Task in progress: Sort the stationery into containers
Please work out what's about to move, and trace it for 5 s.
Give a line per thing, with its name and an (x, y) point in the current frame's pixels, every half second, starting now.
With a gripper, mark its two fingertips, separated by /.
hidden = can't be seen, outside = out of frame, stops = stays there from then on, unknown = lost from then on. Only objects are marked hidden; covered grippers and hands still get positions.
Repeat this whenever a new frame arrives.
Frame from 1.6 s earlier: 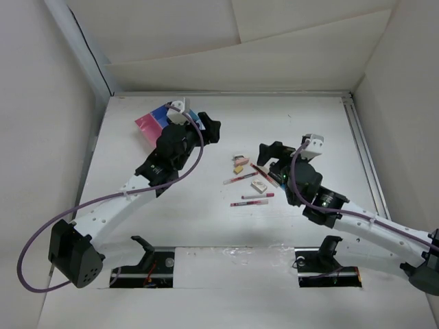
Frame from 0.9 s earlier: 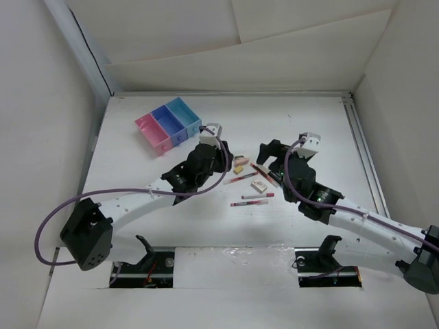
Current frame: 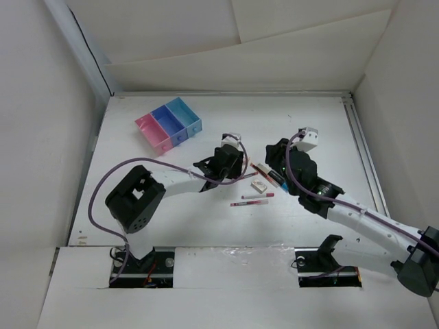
left gripper: (230, 168)/(241, 171) (232, 168)/(241, 171) (233, 168)/(241, 171) (191, 150)/(198, 152) (154, 131)/(161, 134) (161, 129)/(170, 132) (168, 126)/(179, 130) (216, 154)/(230, 159) (233, 159)/(248, 164) stops

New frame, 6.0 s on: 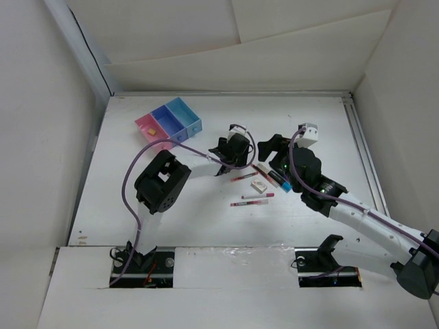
pink mini stapler: hidden hidden (226, 158) hidden hidden hidden (160, 138) hidden (160, 138) stops
left gripper: (236, 160)/(244, 164) (229, 159)/(237, 162) (222, 157)/(230, 160) (221, 160)/(229, 163) (191, 150)/(199, 153) (149, 134)/(158, 136) (155, 134)/(166, 138) (181, 135)/(193, 139) (249, 184)/(263, 190) (252, 184)/(269, 193) (253, 184)/(267, 193)
right gripper: (260, 160)/(270, 166) (260, 160)/(270, 166) (260, 160)/(270, 166) (259, 160)/(270, 166) (259, 161)/(270, 166) (259, 161)/(270, 166) (260, 161)/(270, 166) (268, 160)/(276, 167) (272, 155)/(281, 162) stops

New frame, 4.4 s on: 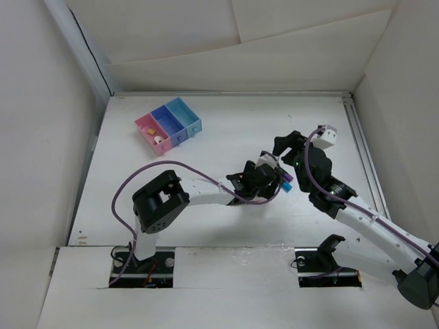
left gripper: (252, 184)/(269, 193) (252, 184)/(268, 194) (251, 176)/(261, 181) (223, 157)/(233, 160) (155, 136)/(165, 138) (156, 134)/(168, 137) (169, 130)/(181, 134) (182, 127)/(194, 130) (248, 158)/(261, 163) (262, 162)/(275, 170) (260, 166)/(272, 173)
right gripper: (274, 154)/(283, 161) (274, 154)/(283, 161) (275, 155)/(284, 162) (276, 157)/(285, 163) (271, 159)/(280, 163) (270, 159)/(279, 164) (273, 159)/(282, 164) (276, 159)/(284, 164) (284, 158)/(291, 164) stops

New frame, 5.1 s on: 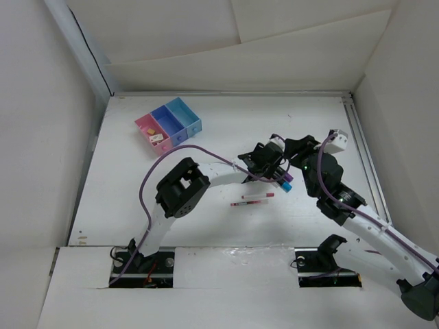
left gripper: (260, 167)/(271, 173) (259, 167)/(270, 174) (260, 168)/(270, 174) (262, 168)/(268, 172) (247, 161)/(253, 165) (171, 129)/(177, 132) (156, 134)/(163, 136) (160, 134)/(168, 137) (163, 134)/(173, 138) (205, 158)/(215, 164) (239, 178)/(250, 187)

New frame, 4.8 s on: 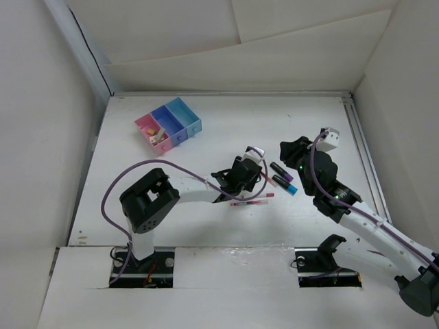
red pen with clear cap: hidden hidden hidden hidden (167, 112) (166, 107) (166, 111) (169, 124) hidden (169, 124) (169, 124)
left gripper: (240, 178)/(251, 188) (237, 176)/(248, 186) (238, 178)/(243, 182) (225, 170)/(230, 173) (186, 135)/(191, 137) (161, 108)/(166, 109) (161, 111)/(166, 112) (161, 117)/(169, 117) (182, 119)/(191, 122) (244, 165)/(253, 168) (252, 169)/(260, 169)
right gripper: (281, 159)/(289, 166) (281, 159)/(289, 166) (281, 159)/(289, 166) (281, 159)/(288, 166) (277, 161)/(284, 167) (273, 162)/(281, 168) (272, 162)/(280, 168) (271, 162)/(279, 169) (278, 162)/(286, 168) (283, 160)/(290, 167) (283, 160)/(290, 166)

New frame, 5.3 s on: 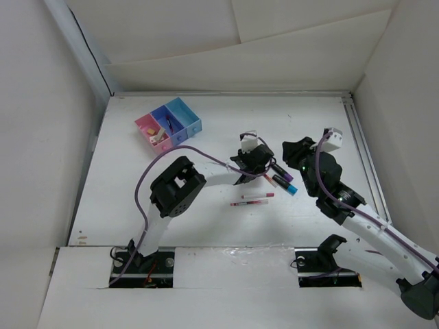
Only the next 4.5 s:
orange pen with clear cap: (263, 175) (257, 175) (245, 169) (234, 161) hidden hidden (175, 120) (170, 121) stops
left gripper: (257, 172)/(265, 169) (253, 172)/(259, 171) (243, 167)/(248, 166) (233, 163)/(237, 162) (234, 169)/(239, 168) (202, 140)/(207, 140) (177, 121)/(181, 121) (167, 119)/(172, 119) (165, 120)/(173, 119) (212, 162)/(221, 164)

